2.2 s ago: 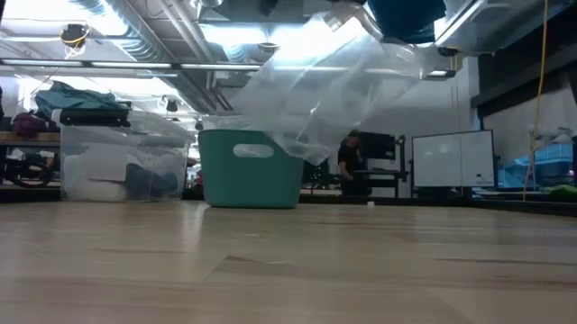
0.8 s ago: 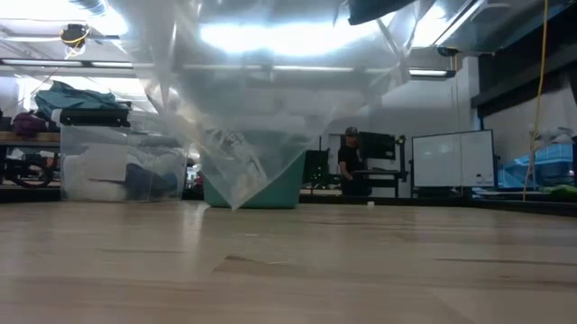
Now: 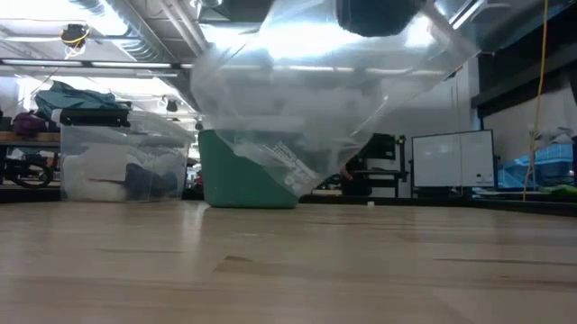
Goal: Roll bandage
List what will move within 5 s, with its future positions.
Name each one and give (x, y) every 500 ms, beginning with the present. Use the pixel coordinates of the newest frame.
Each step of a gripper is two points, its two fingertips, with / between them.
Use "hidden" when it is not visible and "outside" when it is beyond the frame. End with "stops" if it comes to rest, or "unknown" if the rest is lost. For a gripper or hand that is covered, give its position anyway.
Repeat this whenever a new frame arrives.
clear plastic zipper bag: (320, 81) (320, 81) (401, 72) (447, 64) (435, 59) (446, 46) (459, 32) (469, 22) (476, 15) (481, 8) (475, 5)
blue bandage roll: (377, 7) (408, 9) (390, 131) (455, 113) (444, 108) (460, 89) (483, 70) (490, 51) (483, 32) (472, 14) (443, 4)

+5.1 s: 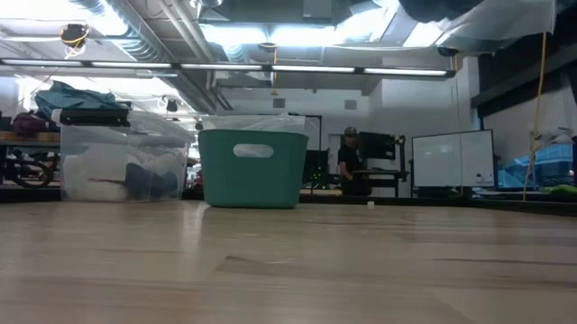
clear plastic zipper bag: (473, 5) (478, 2) (476, 3) (469, 3) hidden (416, 10) (408, 24) (392, 34) (410, 33) (390, 35) (373, 37)
blue bandage roll: (437, 2) (432, 0) (428, 0) (418, 1) hidden (387, 6) (354, 27) (344, 47) (367, 37) (347, 45) (328, 43)

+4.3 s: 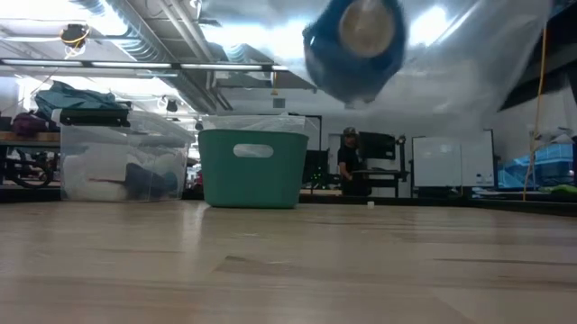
clear plastic zipper bag: (397, 34) (380, 36) (370, 39) (397, 46) (399, 51) (387, 53) (346, 40) (272, 14) (279, 14) (279, 17) (279, 19)
blue bandage roll: (355, 45) (335, 44) (322, 42) (374, 55) (400, 83) (389, 86) (323, 61) (192, 11) (209, 13) (237, 17) (265, 21)

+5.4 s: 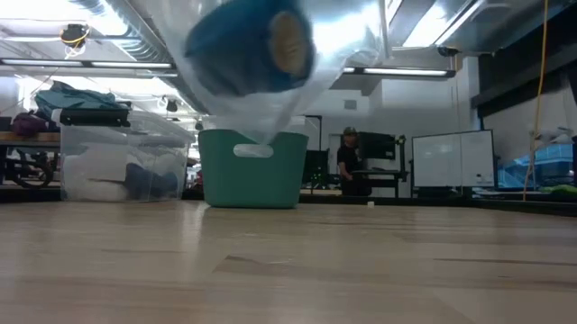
clear plastic zipper bag: (266, 29) (248, 22) (212, 22) (230, 24) (249, 25) (252, 19) (252, 9) (277, 23) (298, 35) (296, 36) (288, 36)
blue bandage roll: (251, 47) (216, 18) (180, 16) (199, 21) (217, 26) (216, 20) (209, 8) (254, 31) (288, 44) (285, 44) (276, 47)

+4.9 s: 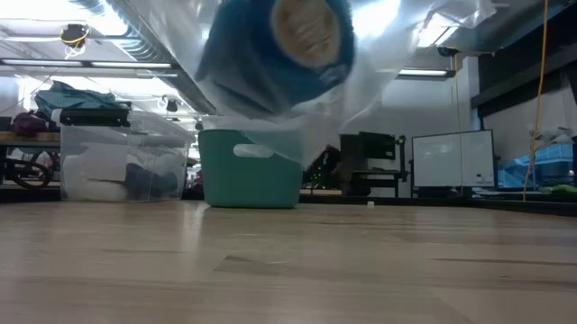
clear plastic zipper bag: (288, 38) (285, 29) (281, 20) (276, 14) (270, 11) (261, 11) (255, 19) (250, 23) (250, 25) (258, 31) (266, 40)
blue bandage roll: (278, 50) (270, 38) (262, 26) (254, 18) (245, 13) (236, 13) (232, 24) (225, 30) (220, 34) (227, 44) (233, 55)

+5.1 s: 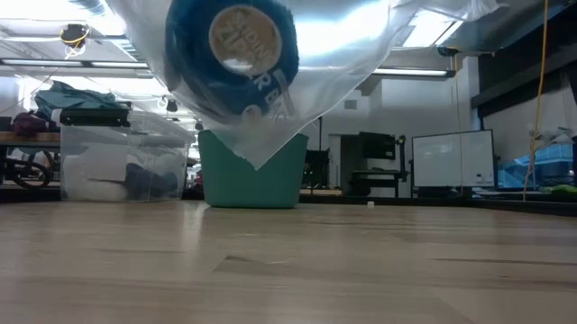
clear plastic zipper bag: (266, 41) (243, 27) (247, 28) (240, 15) (229, 8) (202, 5) (248, 15) hidden (442, 2) (477, 5) (419, 55)
blue bandage roll: (233, 56) (198, 32) (209, 40) (205, 21) (199, 10) (181, 5) (237, 15) hidden (442, 1) (477, 7) (426, 100)
robot's left gripper: outside outside outside outside outside outside outside outside outside (215, 15)/(221, 4) outside
robot's right gripper: outside outside outside outside outside outside outside outside outside outside (440, 0)/(438, 2)

